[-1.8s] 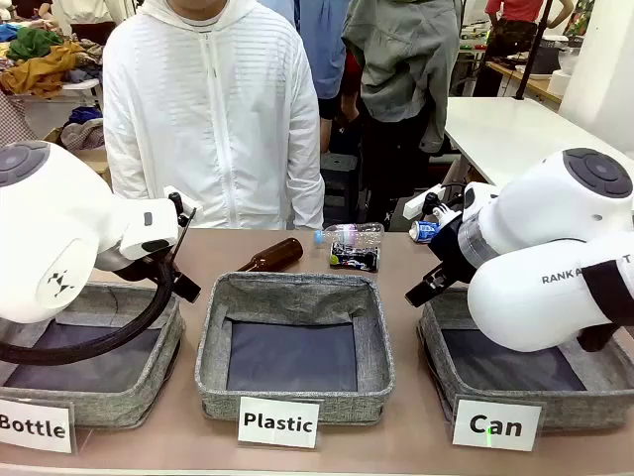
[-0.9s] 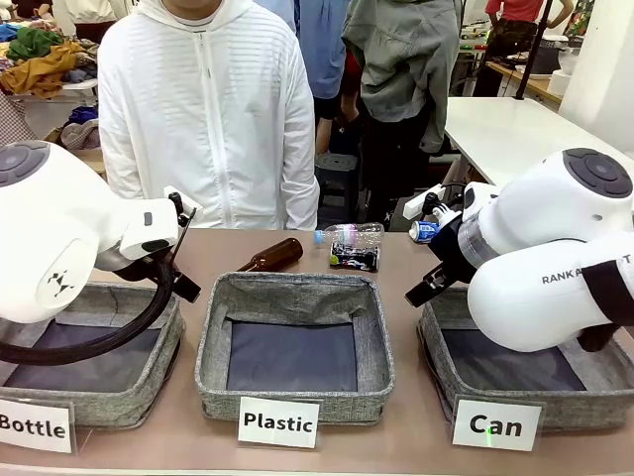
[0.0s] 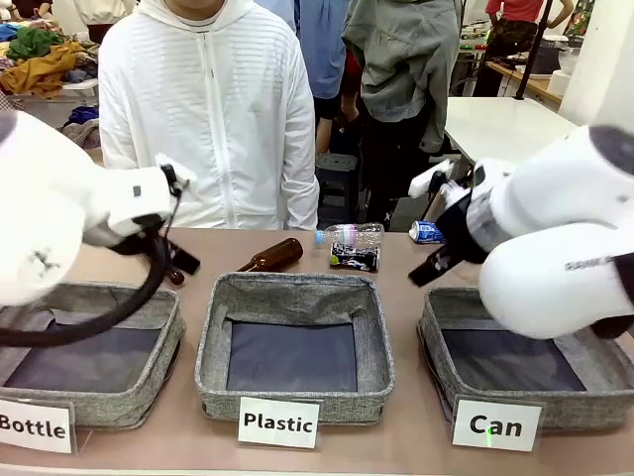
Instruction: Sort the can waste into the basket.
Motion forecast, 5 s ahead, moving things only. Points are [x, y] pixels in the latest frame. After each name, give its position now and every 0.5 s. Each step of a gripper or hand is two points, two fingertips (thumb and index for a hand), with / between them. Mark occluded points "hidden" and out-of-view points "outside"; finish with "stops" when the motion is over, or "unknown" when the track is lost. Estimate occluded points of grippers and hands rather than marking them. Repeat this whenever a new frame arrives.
large clear plastic bottle: [493, 251] [493, 251] [493, 251] [493, 251] [493, 251] [493, 251] [493, 251] [455, 238] [417, 225] [351, 277] [292, 338]
hand on the right: outside outside outside [308, 209]/[319, 217] [360, 198]/[374, 203] [437, 236]/[473, 237] [455, 250]/[494, 267] [411, 233]/[440, 245] [368, 216]/[385, 223] [294, 260]/[304, 277] [243, 295]/[240, 317]
robot's left gripper: [193, 268]/[159, 248] [140, 177]/[102, 161] outside outside outside outside stops
robot's right gripper: [445, 254]/[410, 278] [505, 192]/[463, 207] outside outside outside [610, 227]/[586, 202] [570, 207]/[529, 200] outside outside [612, 210]/[576, 199] [450, 209]/[417, 216]

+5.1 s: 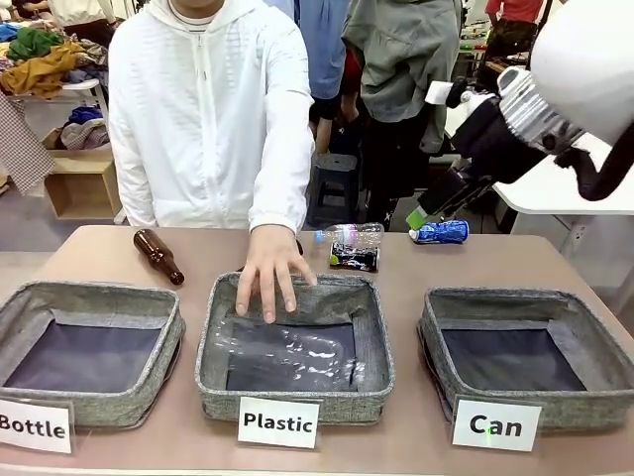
large clear plastic bottle: [285, 356] [278, 360] [276, 366] stops
hand on the left: outside outside outside outside outside outside [175, 226]/[168, 237] [172, 184]/[176, 194] [176, 241]/[151, 256] [176, 253]/[147, 269] [174, 241]/[151, 259]
hand on the right: [251, 295]/[241, 314] [268, 235]/[282, 244] [308, 181]/[312, 187] outside outside outside outside outside outside outside outside
robot's right gripper: [443, 212]/[411, 222] [489, 190]/[462, 209] [472, 195]/[443, 218] [402, 188]/[384, 220] [393, 189]/[375, 220] [388, 201]/[375, 228] [373, 221]/[364, 246] [366, 242]/[361, 266] [367, 252]/[362, 275] [367, 258]/[364, 272] [367, 262]/[365, 272]

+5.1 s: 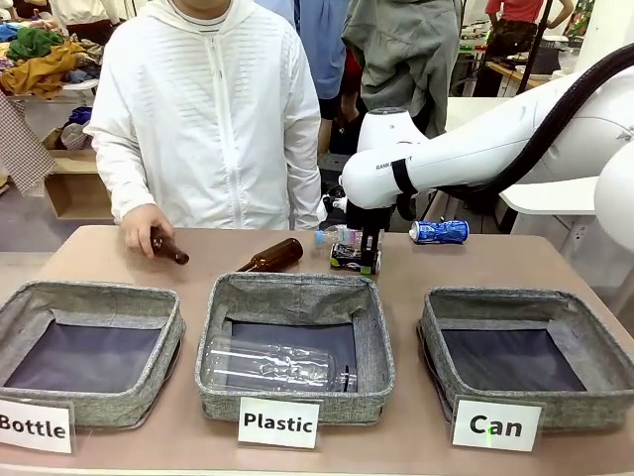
brown glass bottle: [158, 243] [140, 268] [121, 293] [102, 318] [84, 343] [65, 368] [55, 379] stops
black can: [355, 259] [392, 277] [429, 296] [467, 314] [504, 332] [542, 351] [557, 358] stops
hand on the left: [173, 238]/[152, 257] [165, 232]/[146, 251] [156, 226]/[139, 245] [147, 220]/[133, 239] [139, 214]/[127, 233] [130, 208]/[121, 227] [158, 199]/[157, 212] outside outside outside outside
robot's right gripper: [367, 262]/[365, 271] [405, 231]/[404, 239] [542, 255]/[545, 268] [590, 294]/[603, 322] [577, 284]/[591, 318] [505, 252]/[510, 274] [479, 237]/[500, 223] [515, 238]/[551, 210] [508, 235]/[544, 209] [510, 236]/[546, 210] [499, 216]/[517, 199]

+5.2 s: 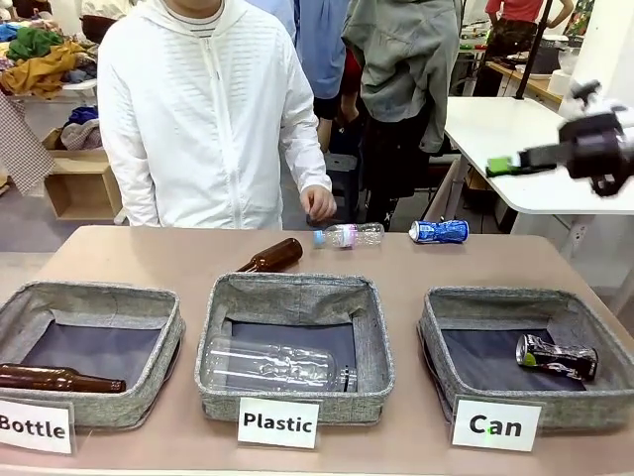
small plastic bottle with blue cap: [350, 236] [350, 236] [350, 236] [345, 225] [314, 221] [295, 263] [290, 300] [297, 318] [305, 335] stops
blue can: [439, 231] [439, 231] [439, 231] [439, 231] [439, 231] [439, 231] [439, 231] [439, 231] [439, 231] [439, 231] [446, 210]
hand on the right: [306, 211]/[313, 218] [327, 221]/[337, 236] [340, 226]/[351, 247] [338, 214]/[348, 234] [313, 209]/[312, 231] [278, 240]/[288, 258] [259, 253]/[278, 266] [267, 226]/[281, 237] [275, 200]/[284, 208] outside outside
robot's right gripper: [485, 172]/[486, 163] [482, 161]/[468, 182] [481, 167]/[467, 192] [468, 182]/[468, 212] [510, 177]/[513, 205] [535, 194]/[535, 221] [471, 185]/[476, 212] [443, 205]/[451, 228] [435, 223]/[441, 242] [436, 237]/[437, 241] [439, 223]/[441, 230]

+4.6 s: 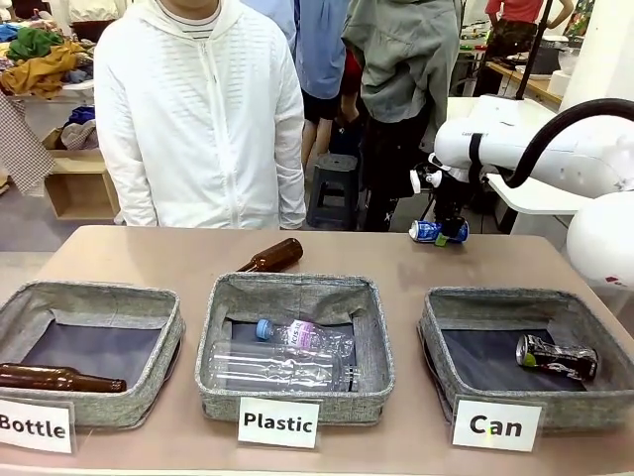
brown glass bottle: [270, 259] [270, 259] [270, 259] [270, 259] [270, 259] [263, 256] [249, 252] [218, 246] [105, 303] [85, 321] [86, 345]
blue can: [439, 231] [448, 204] [506, 219] [534, 282] [531, 306] [522, 316] [514, 346] [508, 368] stops
hand on the left: outside outside [196, 207]/[191, 214] [227, 218]/[231, 224] [262, 242]/[274, 254] [263, 250]/[277, 267] [249, 244]/[262, 261] [218, 237]/[230, 256] [125, 291]/[102, 319] [111, 308]/[79, 342] [113, 302]/[89, 323]
robot's right gripper: [435, 232]/[439, 244] [443, 215]/[444, 220] [494, 212]/[494, 212] [517, 333]/[517, 333] [509, 322]/[520, 337] [506, 315]/[522, 335] [507, 300]/[534, 332] [477, 246]/[481, 258] [507, 212]/[518, 192] [510, 185]/[527, 156] [509, 186]/[527, 157]

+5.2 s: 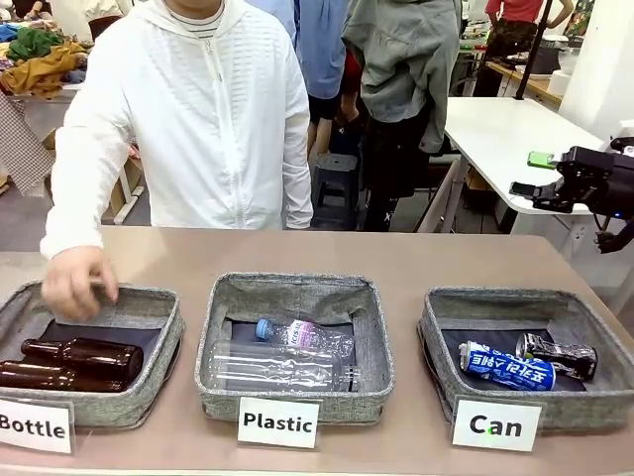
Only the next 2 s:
hand on the left: [114, 298]/[93, 312] [167, 210]/[167, 220] [172, 229]/[167, 241] outside outside
robot's left gripper: outside outside outside outside/[3, 285] outside

